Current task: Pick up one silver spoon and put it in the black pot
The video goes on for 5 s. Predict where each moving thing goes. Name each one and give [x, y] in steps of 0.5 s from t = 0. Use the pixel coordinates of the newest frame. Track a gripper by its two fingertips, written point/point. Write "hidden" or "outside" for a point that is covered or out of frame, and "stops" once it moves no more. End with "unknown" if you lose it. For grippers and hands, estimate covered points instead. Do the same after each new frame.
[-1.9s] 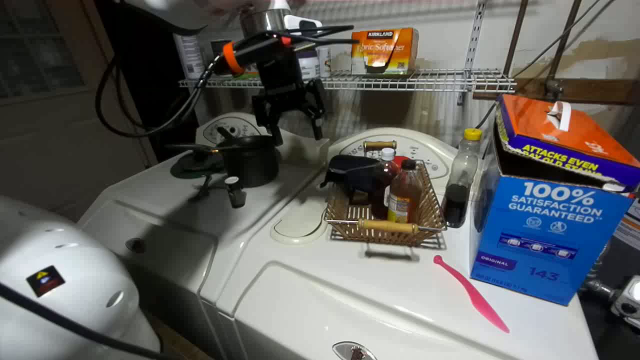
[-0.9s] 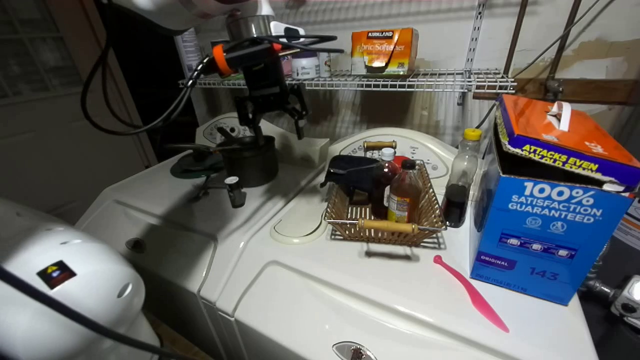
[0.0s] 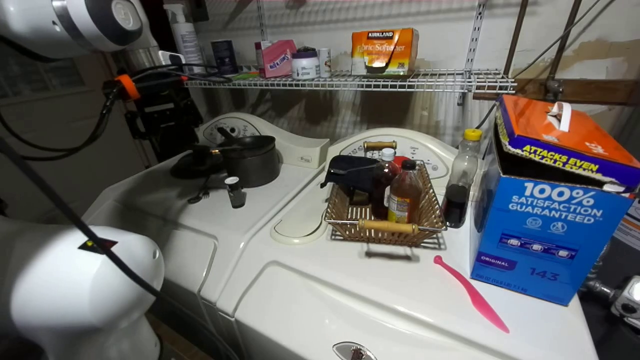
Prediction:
gripper: [198, 142]/[162, 152] [198, 143]/[162, 152] [183, 160]/[146, 166] [179, 169]/[145, 178] [181, 170]/[148, 181] [176, 177]/[146, 191] [180, 186]/[155, 205] [181, 185]/[157, 205] [183, 176]/[165, 198] [196, 174]/[182, 197] [186, 180]/[174, 204]

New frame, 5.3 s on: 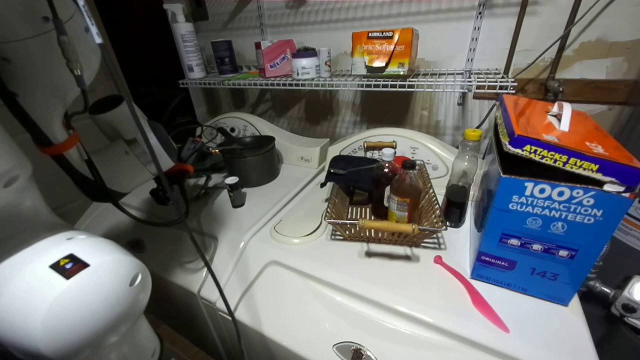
gripper: [186, 179]/[175, 203] [186, 183]/[174, 207] [183, 179]/[172, 202] [190, 180]/[178, 203] [191, 185]/[180, 207] [188, 192]/[182, 205] [189, 193]/[185, 203] [195, 190]/[189, 204] [203, 189]/[197, 203] [202, 194]/[199, 204] [201, 198]/[200, 201]

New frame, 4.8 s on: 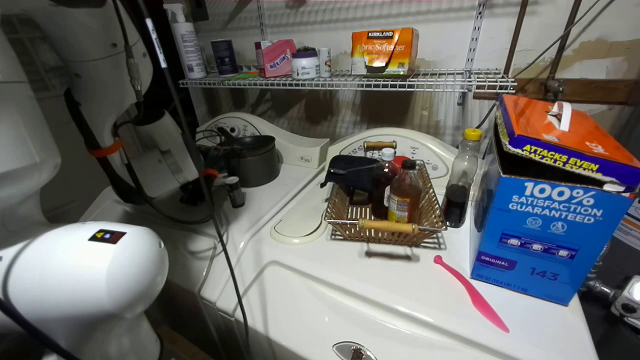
gripper: [201, 198]/[200, 201] [199, 198]/[198, 200] [183, 191]/[183, 194] [177, 183]/[176, 186] [192, 179]/[190, 186] [204, 177]/[200, 196] [197, 181]/[194, 203] [193, 182]/[191, 203] [189, 182]/[187, 203] [183, 185]/[182, 203] [183, 192]/[182, 198]

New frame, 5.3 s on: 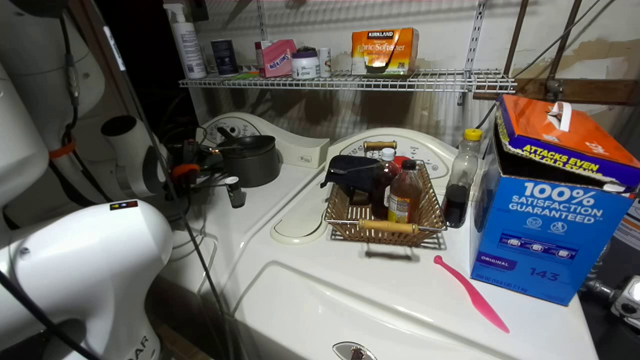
silver spoon: [201, 182] [199, 179] [195, 178] [180, 178] [162, 177] [157, 163] [157, 143] [185, 131] [206, 126] [217, 132] [219, 135]
gripper: [182, 193]/[182, 194] [180, 189]/[180, 190] [180, 186]/[180, 187] [168, 182]/[168, 183] [141, 177]/[142, 178] [124, 156]/[125, 157] [147, 133]/[147, 134] [186, 126]/[186, 128] [205, 124]/[205, 125] [214, 135]/[214, 136] [216, 140]/[216, 141]

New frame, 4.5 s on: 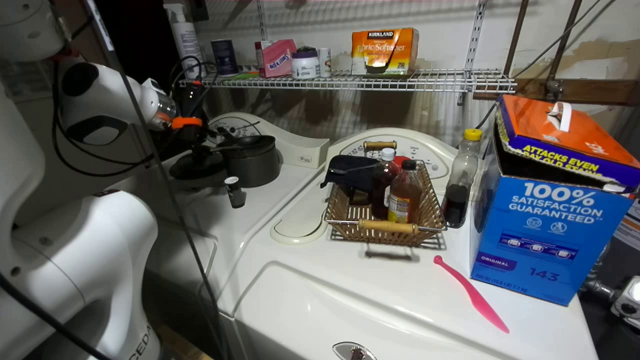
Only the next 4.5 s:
silver spoon: [217, 132] [219, 135] [220, 137] [220, 137] [225, 134] [237, 136] [244, 141] hidden hidden hidden
gripper: [214, 134]/[214, 135] [216, 140]/[216, 141] [217, 143]/[216, 144] [217, 143]/[217, 144] [224, 139]/[224, 140] [236, 141]/[236, 142] [242, 141]/[242, 147] [242, 129]/[240, 149] [225, 101]/[228, 129] [215, 136]/[219, 162]

